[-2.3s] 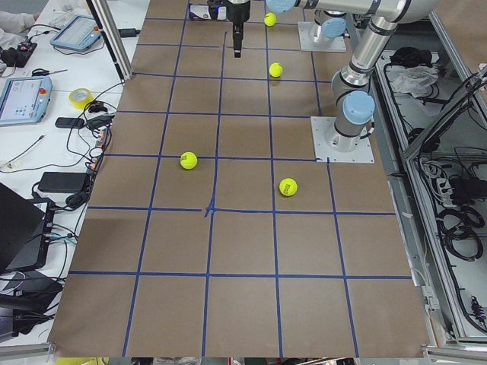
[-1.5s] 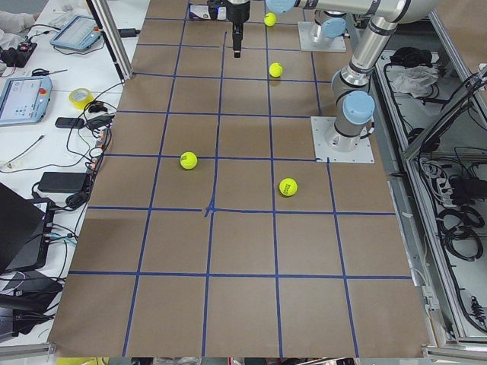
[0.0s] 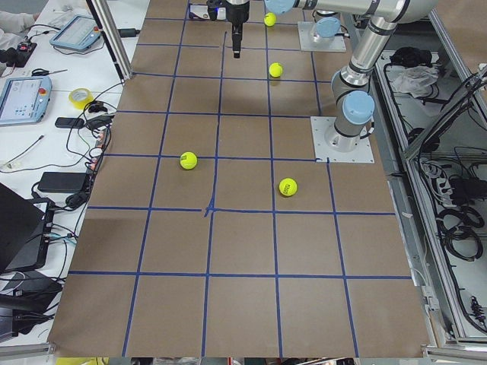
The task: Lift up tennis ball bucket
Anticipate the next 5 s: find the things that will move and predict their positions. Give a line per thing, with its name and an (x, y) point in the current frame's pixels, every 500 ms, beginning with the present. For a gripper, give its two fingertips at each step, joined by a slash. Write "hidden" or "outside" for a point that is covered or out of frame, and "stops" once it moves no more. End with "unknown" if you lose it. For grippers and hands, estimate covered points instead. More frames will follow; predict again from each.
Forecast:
white and blue tennis ball can: (208, 12) (208, 12) (208, 12) (208, 12) (207, 12) (206, 12) (202, 14) (198, 22) (194, 39) (191, 57) (190, 67)
robot's left gripper: (237, 59)/(237, 44) (237, 59)/(237, 44) (237, 59)/(237, 44) (237, 60)/(237, 44) (236, 60)/(237, 45) (236, 61)/(236, 46) (235, 68)/(233, 51) (234, 69)/(232, 53) stops
robot's right gripper: outside (204, 0)/outside (206, 11)/(208, 1) (209, 19)/(210, 10) (209, 20)/(210, 12) (208, 19)/(209, 11) (205, 21)/(204, 12) (200, 30)/(198, 21) (196, 45)/(193, 35) (196, 67)/(188, 57) (198, 73)/(184, 66)

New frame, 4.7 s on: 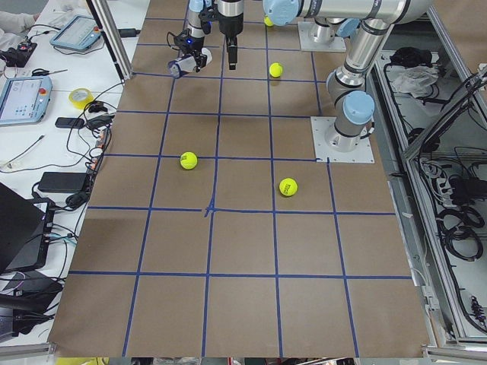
white and blue tennis ball can: (189, 63) (190, 69) (190, 75) stops
robot's left gripper: (232, 71)/(230, 54) (231, 71)/(230, 54) (231, 71)/(230, 55) (229, 71)/(228, 54) (217, 71)/(218, 53) (194, 76)/(196, 56) (181, 84)/(183, 64) (178, 91)/(180, 71) stops
robot's right gripper: (197, 72)/(187, 63) (199, 78)/(183, 71) (198, 85)/(183, 80) (199, 75)/(182, 70) (198, 45)/(182, 35) (203, 12)/outside outside outside stops

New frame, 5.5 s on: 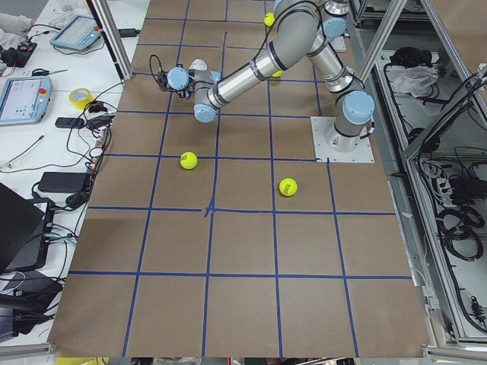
white and blue tennis ball can: (191, 78) (185, 71) (178, 64) (176, 63) (178, 67) (180, 72) (182, 75) (179, 76) (177, 76) (181, 76) (190, 74)
robot's left gripper: (184, 89)/(182, 76) (179, 77)/(179, 76) (167, 68)/(167, 68) (164, 64)/(164, 64) (170, 61)/(170, 61) (174, 58)/(174, 58) (179, 60)/(179, 60) (179, 61)/(180, 58) (179, 56)/(179, 56) (184, 53)/(184, 53) (193, 52)/(193, 52)

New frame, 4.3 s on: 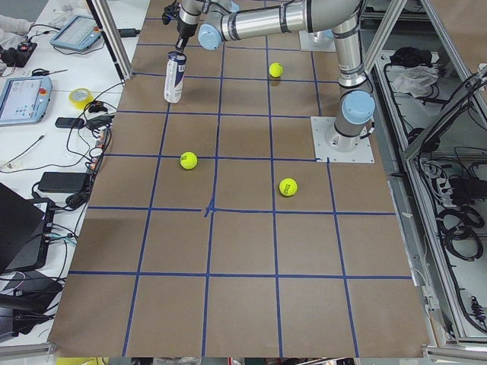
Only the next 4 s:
white and blue tennis ball can: (175, 77) (188, 74) (192, 74) (194, 74) stops
robot's left gripper: (180, 55)/(180, 55) (190, 52)/(190, 52) (195, 51)/(195, 51) (195, 53)/(195, 52) (195, 57)/(197, 44) (200, 51)/(203, 34) (209, 54)/(211, 38) (224, 60)/(225, 45) (228, 62)/(228, 47)

